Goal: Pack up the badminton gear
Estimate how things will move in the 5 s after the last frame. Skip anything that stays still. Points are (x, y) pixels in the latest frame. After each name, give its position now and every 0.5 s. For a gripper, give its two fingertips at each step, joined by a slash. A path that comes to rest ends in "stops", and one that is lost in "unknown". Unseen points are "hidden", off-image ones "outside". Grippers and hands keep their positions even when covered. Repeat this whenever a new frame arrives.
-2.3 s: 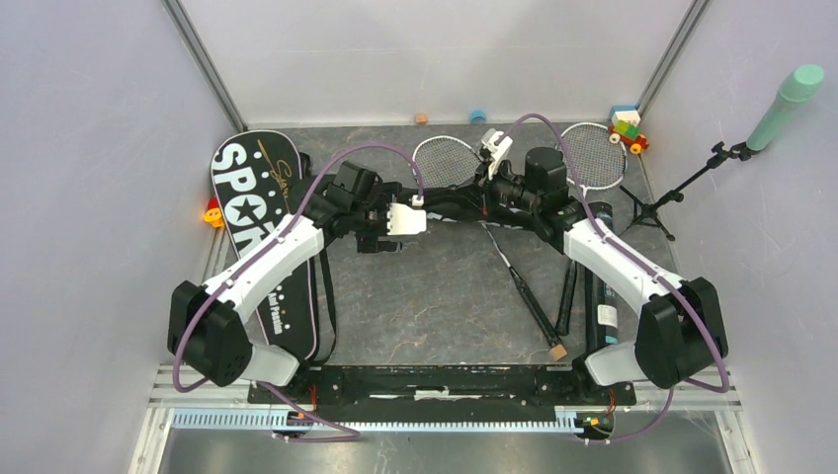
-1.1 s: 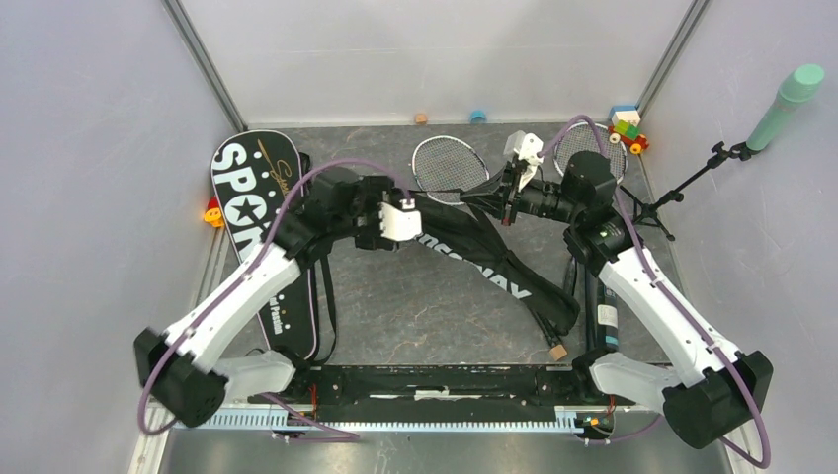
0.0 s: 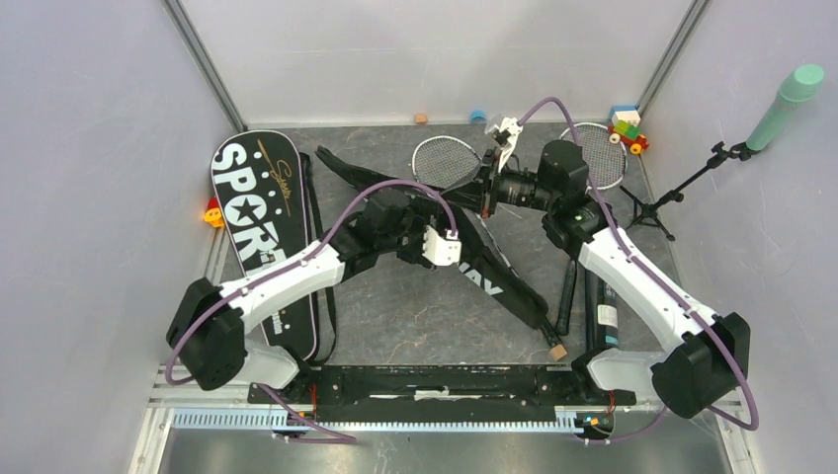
black Crossway racket bag: (439, 229) (440, 226) (442, 223) (433, 223) (419, 224) (406, 225) (406, 226) (406, 227) (406, 227) (399, 220) (386, 206)
robot's left gripper: (433, 203)/(430, 240) (425, 188)/(421, 225) (418, 209)/(417, 210) (410, 229)/(410, 229) (403, 227)/(404, 228) (403, 224)/(403, 225) (405, 226)/(405, 227) (404, 227)/(404, 228) (410, 228)/(410, 228) (397, 215)/(397, 215) (374, 211)/(374, 211)
robot's right gripper: (441, 193)/(441, 193) (441, 202)/(441, 202) (447, 200)/(447, 200) (501, 178)/(501, 178) (498, 204)/(525, 191) (493, 235)/(516, 227) (493, 229)/(507, 227) (491, 231)/(491, 231) (446, 229)/(446, 229) (549, 230)/(549, 230) (580, 229)/(580, 229)

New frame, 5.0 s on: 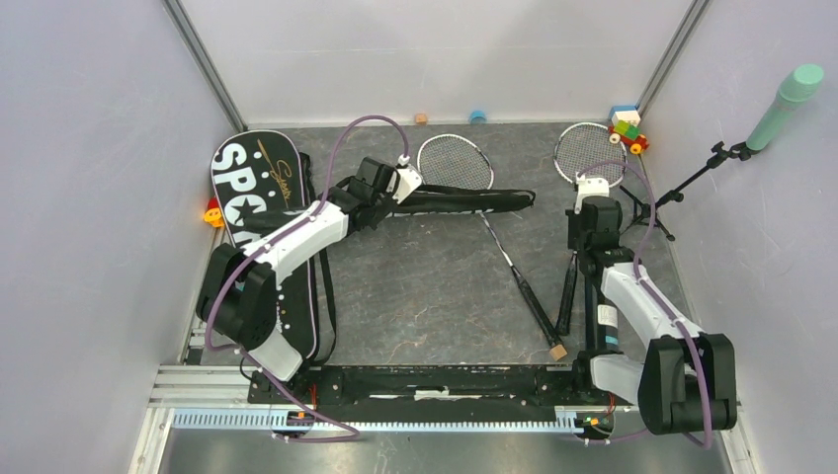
black Crossway racket bag: (386, 207) (384, 178) (393, 135) (393, 143) (393, 143) (393, 143) (393, 143) (395, 148) stops
black SPORT racket bag: (268, 238) (268, 238) (268, 238) (268, 238) (268, 238) (275, 241) (297, 248) (318, 190) (416, 245) (433, 254) (436, 259)
robot's left gripper: (374, 210)/(374, 211) (371, 164)/(372, 164) (371, 131)/(390, 152) (345, 110)/(384, 121) (288, 260)/(323, 253) (299, 247)/(310, 242) (304, 234)/(304, 234) (324, 182)/(324, 182) (434, 272)/(434, 272) (446, 267)/(446, 267) (443, 269)/(443, 269)
robot's right gripper: (581, 230)/(581, 230) (519, 223)/(551, 211) (514, 238)/(544, 226) (501, 250)/(520, 240) (495, 239)/(516, 225) (504, 240)/(534, 231) (488, 256)/(511, 240) (487, 255)/(510, 240) (489, 258)/(514, 253) (466, 268)/(489, 265) (459, 260)/(470, 259)

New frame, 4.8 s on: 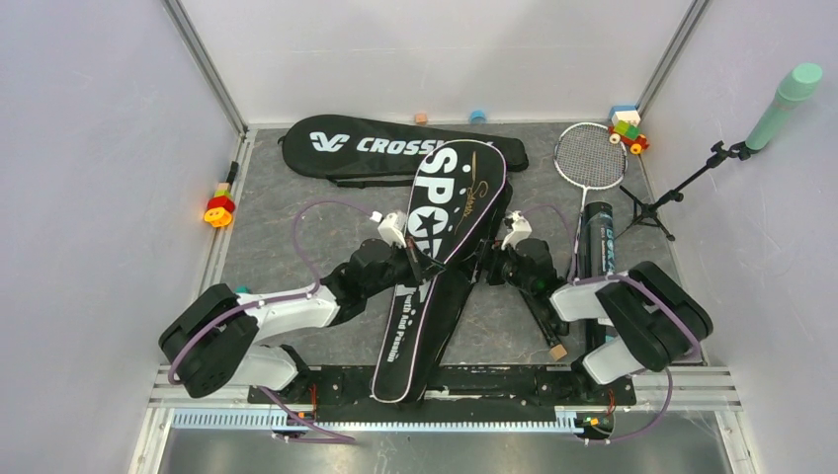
black SPORT racket bag: (439, 259) (429, 258) (424, 257) (403, 252) (387, 249) (386, 250) (382, 250) (376, 247) (348, 231) (337, 219) (346, 217)
white badminton racket: (491, 236) (491, 236) (491, 236) (491, 236) (491, 236) (491, 236) (491, 236) (497, 248) (487, 247) (470, 246) (459, 264)
robot's left gripper: (445, 266)/(445, 266) (423, 265)/(443, 265) (410, 257)/(440, 260) (375, 246)/(375, 246) (366, 241)/(366, 241) (370, 237)/(370, 237) (363, 237)/(363, 237) (356, 235)/(356, 235) (333, 213)/(333, 213) (325, 208)/(325, 208) (338, 200)/(338, 200)
robot's right gripper: (457, 265)/(480, 263) (450, 239)/(450, 239) (440, 234)/(440, 234) (468, 235)/(473, 231) (469, 247)/(495, 221) (486, 241)/(509, 225) (482, 234)/(494, 228) (490, 234)/(490, 234) (477, 247)/(477, 247) (475, 244)/(475, 244) (459, 264)/(459, 264)

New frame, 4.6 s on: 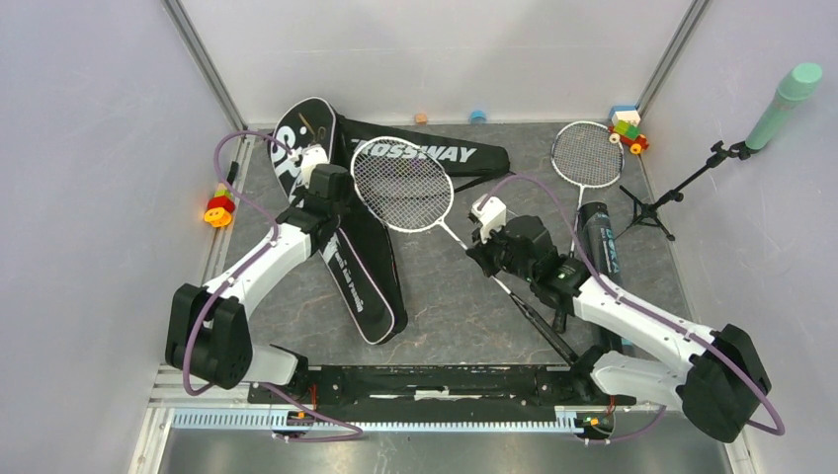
black SPORT racket bag: (339, 217) (348, 217) (373, 249) (385, 257) (379, 258) (378, 261) (380, 265) (390, 260) (406, 255) (399, 260) (407, 263)
white badminton racket: (465, 246) (457, 271) (421, 240) (429, 247) (424, 245) (416, 249) (405, 257) (408, 258) (421, 262) (418, 263) (429, 262)
robot's left gripper: (330, 202)/(330, 202) (345, 199)/(345, 199) (385, 244)/(385, 244) (391, 244)/(391, 244) (388, 251)/(388, 251) (391, 254)/(391, 254) (399, 257)/(399, 257) (411, 249)/(411, 249) (423, 263)/(423, 263) (419, 265)/(419, 265) (417, 251)/(417, 251)
robot's right gripper: (469, 249)/(469, 249) (453, 268)/(453, 268) (404, 218)/(404, 218) (391, 238)/(404, 229) (462, 284)/(481, 259) (459, 288)/(462, 284) (424, 293)/(428, 290) (425, 288)/(430, 286) (416, 277)/(417, 277) (416, 276)/(423, 271) (436, 288)/(450, 271)

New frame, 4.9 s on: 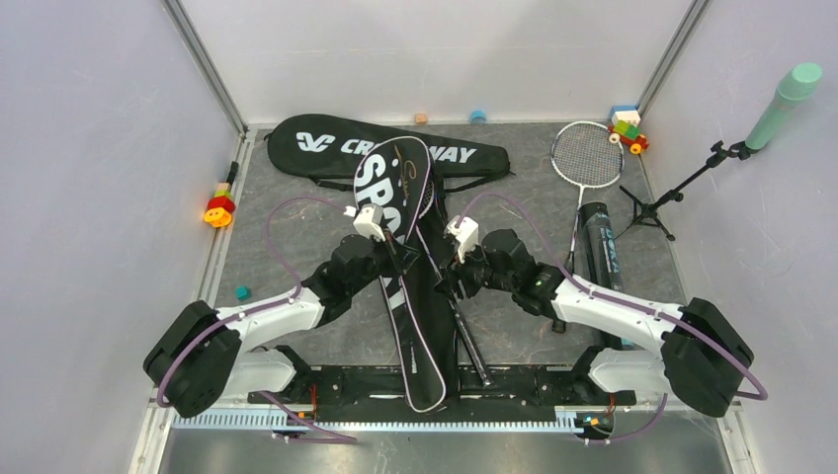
black SPORT racket bag: (407, 263) (403, 262) (398, 261) (400, 257) (411, 247) (426, 233) (444, 224) (461, 256) (450, 248) stops
white badminton racket: (429, 262) (424, 263) (418, 264) (418, 263) (426, 257) (429, 246) hidden (456, 256) (447, 255) stops
robot's left gripper: (418, 251)/(418, 251) (419, 256)/(419, 256) (423, 260)/(423, 260) (423, 255)/(423, 255) (427, 247)/(427, 247) (443, 240)/(443, 240) (451, 231)/(451, 231) (449, 238)/(449, 238) (441, 233)/(441, 233) stops
robot's right gripper: (434, 287)/(448, 270) (431, 286)/(441, 275) (422, 285)/(426, 281) (414, 269)/(414, 269) (420, 250)/(420, 250) (424, 243)/(424, 243) (426, 231)/(433, 232) (453, 249)/(485, 238) (513, 230)/(550, 226) (545, 228)/(579, 232) (560, 208)/(584, 216)

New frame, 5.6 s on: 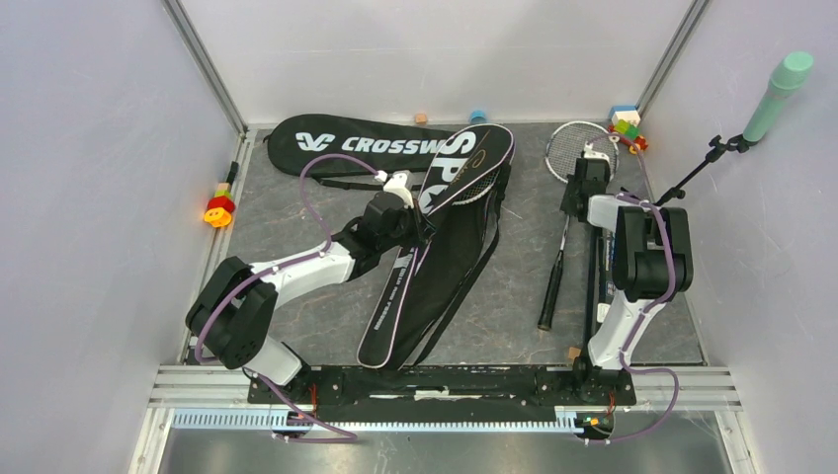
black SPORT racket bag: (441, 241) (426, 232) (387, 207) (396, 208) (398, 224) (402, 235) (401, 238) (399, 239) (395, 239) (393, 236) (392, 233)
white badminton racket: (441, 249) (417, 228) hidden hidden hidden hidden hidden hidden hidden hidden hidden
white badminton racket: (567, 223) (549, 207) (527, 225) (481, 271) (445, 243) (422, 238) (418, 245) (416, 246) (412, 248) hidden hidden
robot's left gripper: (433, 227)/(433, 227) (400, 207)/(400, 207) (378, 187)/(378, 187) (386, 189)/(386, 189) (407, 210)/(407, 210) (412, 222)/(412, 222) (412, 222)/(412, 222) (412, 223)/(412, 223) (412, 228)/(412, 228) (414, 230)/(414, 230) (412, 236)/(412, 236)
robot's right gripper: (571, 207)/(571, 207) (547, 186)/(547, 186) (523, 213)/(523, 213) (463, 253)/(463, 253) (423, 221)/(423, 221) (408, 217)/(419, 212) (433, 278)/(447, 260) (430, 315)/(441, 303) (430, 317)/(430, 317) (416, 313)/(417, 313) (407, 300)/(418, 287)

